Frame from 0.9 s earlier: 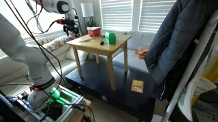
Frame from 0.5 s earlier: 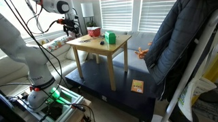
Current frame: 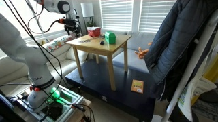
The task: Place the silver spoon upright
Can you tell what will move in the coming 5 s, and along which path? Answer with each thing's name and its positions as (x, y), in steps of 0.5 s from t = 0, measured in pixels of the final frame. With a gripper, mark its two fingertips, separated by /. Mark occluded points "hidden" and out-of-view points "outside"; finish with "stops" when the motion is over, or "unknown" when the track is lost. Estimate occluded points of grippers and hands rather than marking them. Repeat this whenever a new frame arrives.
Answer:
gripper: (78, 37)/(70, 36) (83, 35)/(76, 32) (89, 36)/(83, 32) (92, 39)/(87, 34) (92, 39)/(88, 35) (92, 39)/(89, 35) (92, 38)/(90, 37) (91, 36)/(91, 36) (90, 37)/(90, 36) (91, 36)/(91, 36) (92, 36)/(92, 36)

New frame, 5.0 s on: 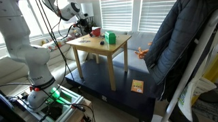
silver spoon: (89, 38) (89, 38) (93, 38) (96, 38) (98, 39) (98, 40) stops
gripper: (92, 36)/(92, 36) (92, 36)/(92, 36) (97, 36)/(97, 36) (101, 36)/(101, 36) (101, 38)/(101, 38) (101, 39)/(101, 39) (102, 36)/(100, 39) (96, 32)/(92, 35) (91, 29)/(85, 30) (89, 26)/(83, 28) (88, 26)/(82, 27)

